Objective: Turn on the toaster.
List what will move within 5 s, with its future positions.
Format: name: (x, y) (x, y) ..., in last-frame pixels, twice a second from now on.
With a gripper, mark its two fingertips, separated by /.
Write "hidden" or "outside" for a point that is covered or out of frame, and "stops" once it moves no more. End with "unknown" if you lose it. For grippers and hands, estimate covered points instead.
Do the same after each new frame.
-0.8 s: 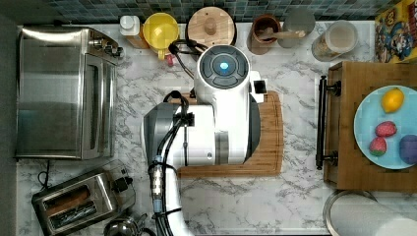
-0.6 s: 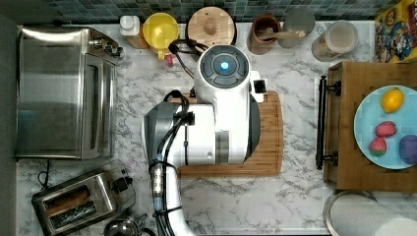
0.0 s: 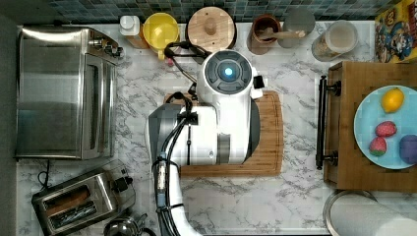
gripper: (213, 107)/(208, 103) (192, 113)/(186, 112) (168, 139)/(162, 139) (145, 157)/(139, 159) (144, 173)/(138, 175) (135, 187)/(129, 189) (121, 184)/(114, 186) (121, 186)/(115, 188) (125, 184)/(120, 185) (127, 181)/(122, 183) (129, 178)/(123, 179)

